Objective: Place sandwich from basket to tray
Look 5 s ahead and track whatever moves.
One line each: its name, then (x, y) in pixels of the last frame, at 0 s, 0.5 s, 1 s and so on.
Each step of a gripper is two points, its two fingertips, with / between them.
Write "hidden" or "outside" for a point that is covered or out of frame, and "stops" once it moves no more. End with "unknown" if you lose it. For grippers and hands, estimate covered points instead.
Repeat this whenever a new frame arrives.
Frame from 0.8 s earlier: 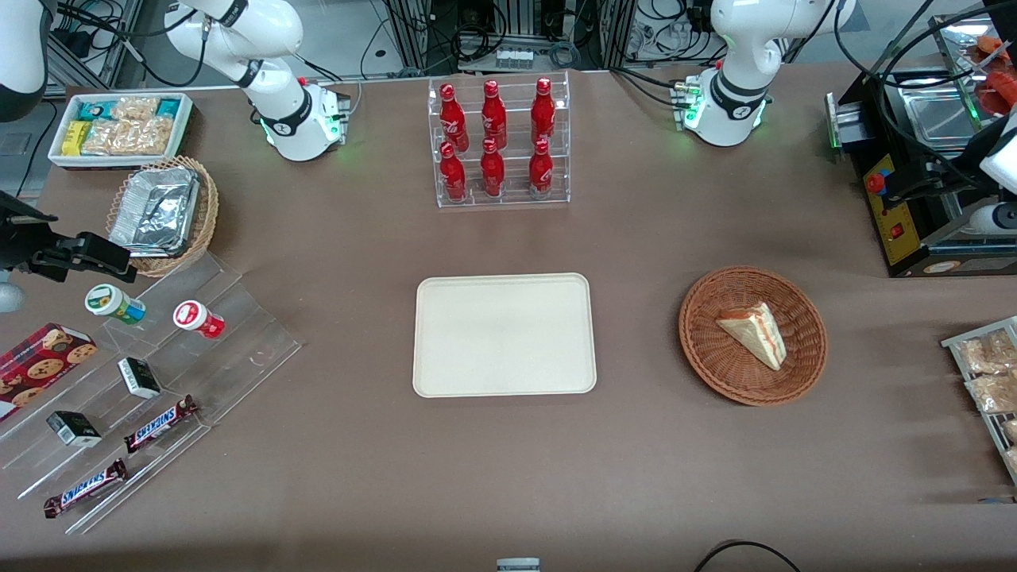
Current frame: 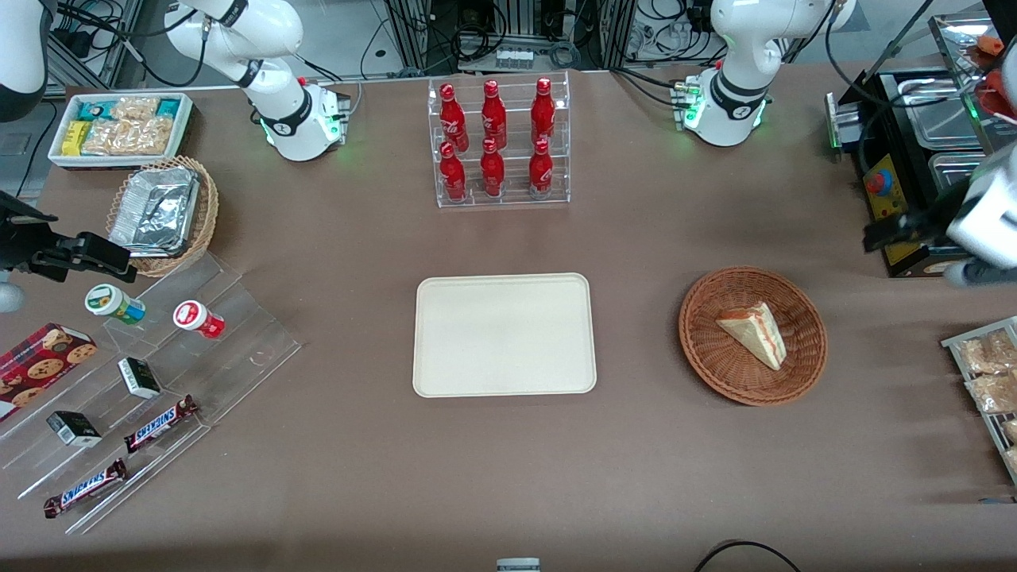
triangular sandwich: (756, 332) (756, 332) (756, 332) (756, 332) (756, 332) (763, 328) (752, 314) (668, 309) (567, 323) (518, 338) (506, 342)
gripper: (865, 250)/(928, 243) (806, 314)/(849, 291) (761, 322)/(793, 296) (747, 330)/(777, 303) (740, 335)/(764, 311) (750, 327)/(759, 318) (761, 297)/(769, 291) (656, 283)/(666, 279) (550, 300)/(560, 299) (513, 321)/(521, 321) (502, 327)/(510, 327)

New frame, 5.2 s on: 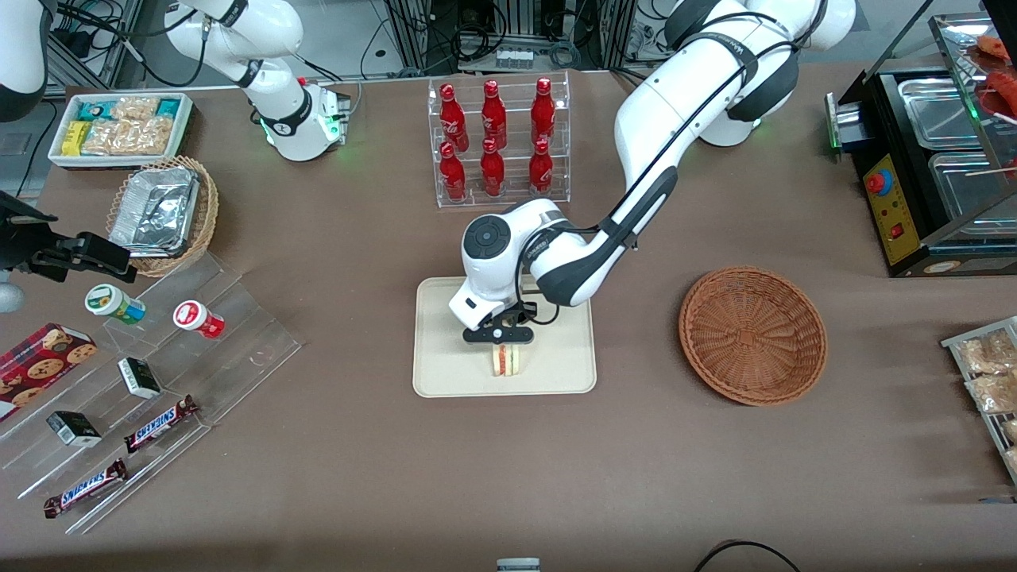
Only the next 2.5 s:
gripper: (502, 326)/(510, 326) (492, 327)/(528, 323) (539, 325)/(587, 305) (641, 301)/(693, 273) (758, 248)/(821, 229) (849, 204)/(915, 198)

